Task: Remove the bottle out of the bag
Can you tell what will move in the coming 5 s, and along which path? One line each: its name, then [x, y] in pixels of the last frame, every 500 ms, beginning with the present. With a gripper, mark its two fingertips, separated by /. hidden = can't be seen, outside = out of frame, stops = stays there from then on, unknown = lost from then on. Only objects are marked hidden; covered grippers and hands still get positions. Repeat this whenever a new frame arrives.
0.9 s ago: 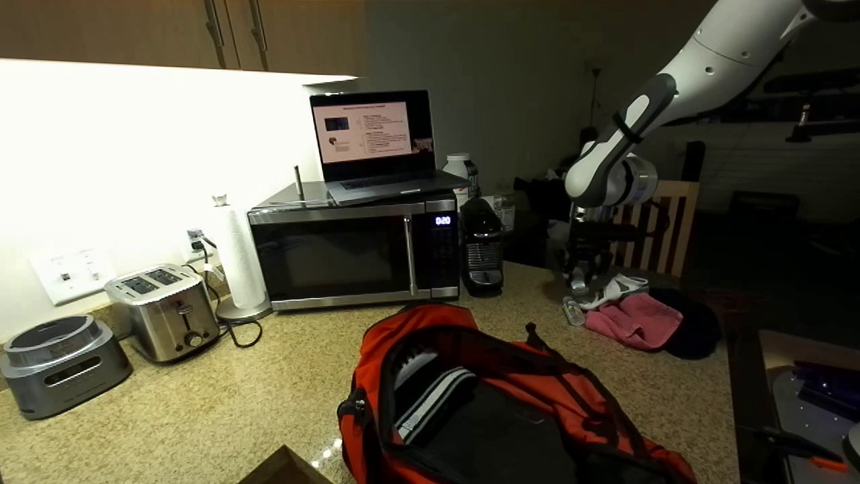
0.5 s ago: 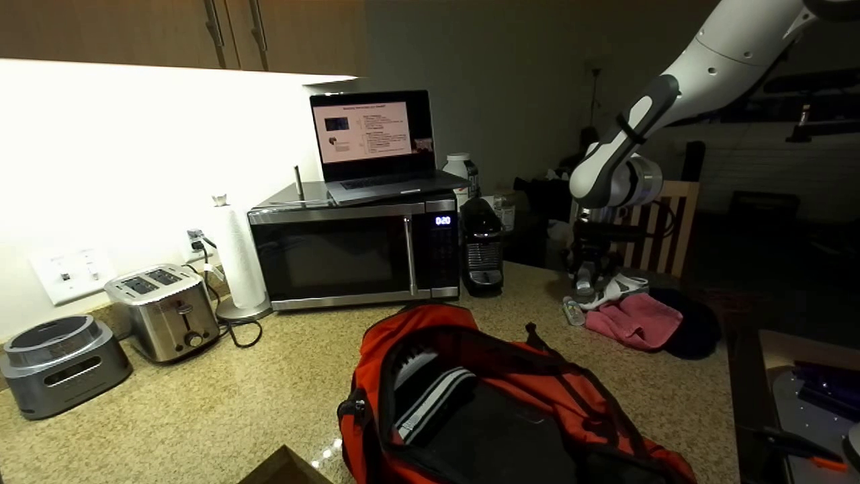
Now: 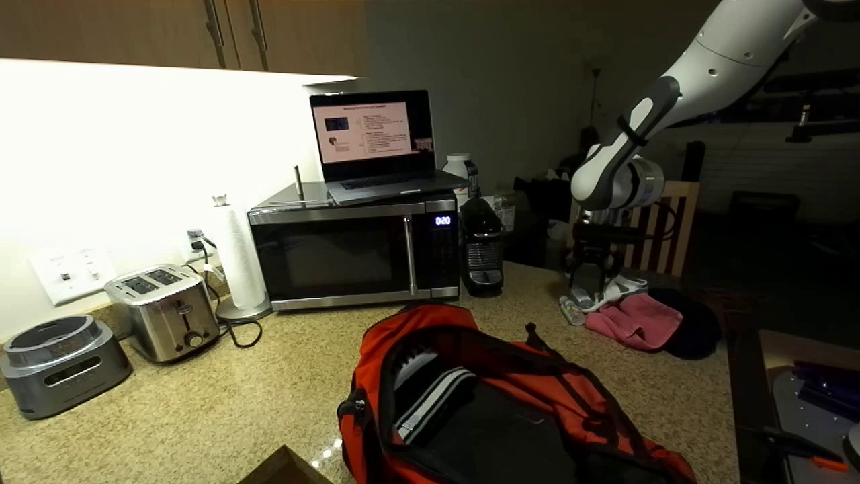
black robot gripper: [568, 288]/[602, 290] [562, 288]/[601, 292] [564, 285]/[603, 286] [566, 283]/[606, 280] [592, 295]/[630, 282] [597, 303]/[633, 284] [589, 285]/[625, 267] [575, 257]/[615, 245] [571, 251]/[612, 242] [553, 249]/[593, 242] [525, 240]/[557, 234]

